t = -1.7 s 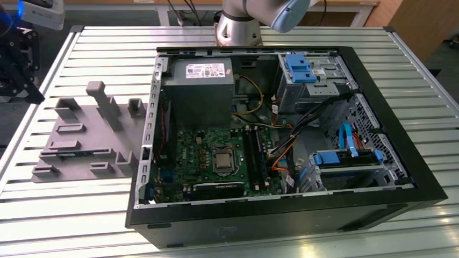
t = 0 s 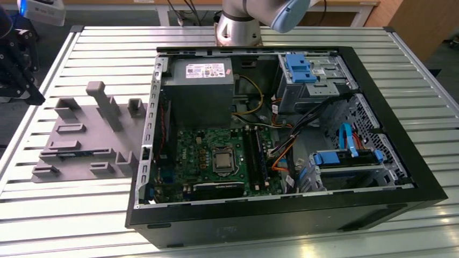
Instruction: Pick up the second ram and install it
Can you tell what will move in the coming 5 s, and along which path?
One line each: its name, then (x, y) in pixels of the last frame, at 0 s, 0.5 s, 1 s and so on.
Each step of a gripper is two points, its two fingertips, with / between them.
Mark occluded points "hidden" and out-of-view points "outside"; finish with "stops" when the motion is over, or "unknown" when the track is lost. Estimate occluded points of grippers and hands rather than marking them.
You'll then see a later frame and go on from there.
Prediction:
gripper: (43, 111)/(43, 111) (43, 111)/(43, 111) (43, 111)/(43, 111) (45, 108)/(41, 115) (46, 110)/(43, 116) (49, 112)/(45, 119) (50, 112)/(46, 122) (52, 113)/(47, 123) stops

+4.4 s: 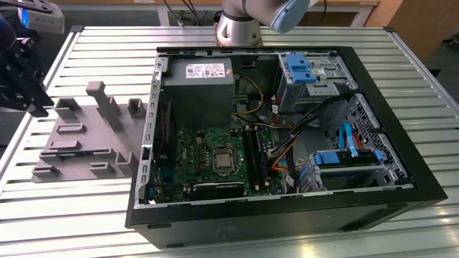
gripper: (52, 113)/(48, 123) (53, 115)/(49, 125) (55, 116)/(51, 127) (57, 117)/(52, 130) (59, 117)/(53, 133) (60, 119)/(54, 135) (60, 120)/(54, 136) (60, 121)/(53, 137) (59, 121)/(53, 137) (60, 122)/(53, 138) (60, 125)/(54, 141)

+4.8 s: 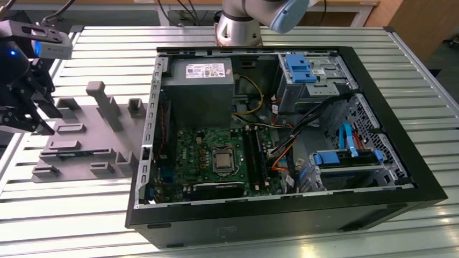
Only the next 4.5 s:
gripper: (60, 124)/(54, 140) (61, 126)/(55, 142) (63, 129)/(57, 145) (65, 132)/(60, 147) (66, 132)/(60, 147) (66, 132)/(61, 148) (67, 134)/(62, 149) stops

